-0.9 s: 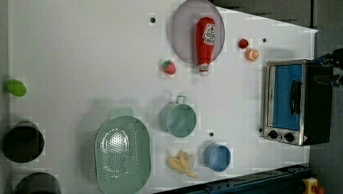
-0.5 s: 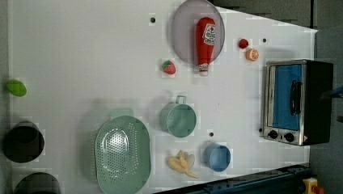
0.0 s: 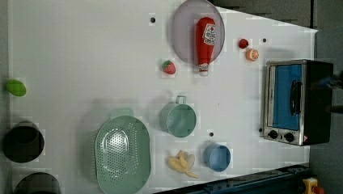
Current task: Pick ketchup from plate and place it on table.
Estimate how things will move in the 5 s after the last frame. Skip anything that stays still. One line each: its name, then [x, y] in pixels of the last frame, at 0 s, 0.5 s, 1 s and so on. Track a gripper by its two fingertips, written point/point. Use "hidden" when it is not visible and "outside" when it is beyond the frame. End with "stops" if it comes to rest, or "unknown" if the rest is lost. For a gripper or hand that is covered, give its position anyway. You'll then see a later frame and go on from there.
red plush ketchup bottle: [205, 44] [205, 44] [205, 44] [205, 44] [205, 44] [216, 43] [231, 40] [246, 37] [263, 55] [281, 77] [271, 93]
black robot gripper: [311, 86]/[326, 109] [273, 75]/[290, 90] [235, 64]/[254, 72] [211, 49]/[230, 54] [196, 47]/[216, 51] [201, 47]/[222, 50] [216, 43]/[236, 46] [231, 39]/[250, 42] [248, 55]/[267, 58] [266, 76]/[285, 80] [256, 92]/[276, 96]

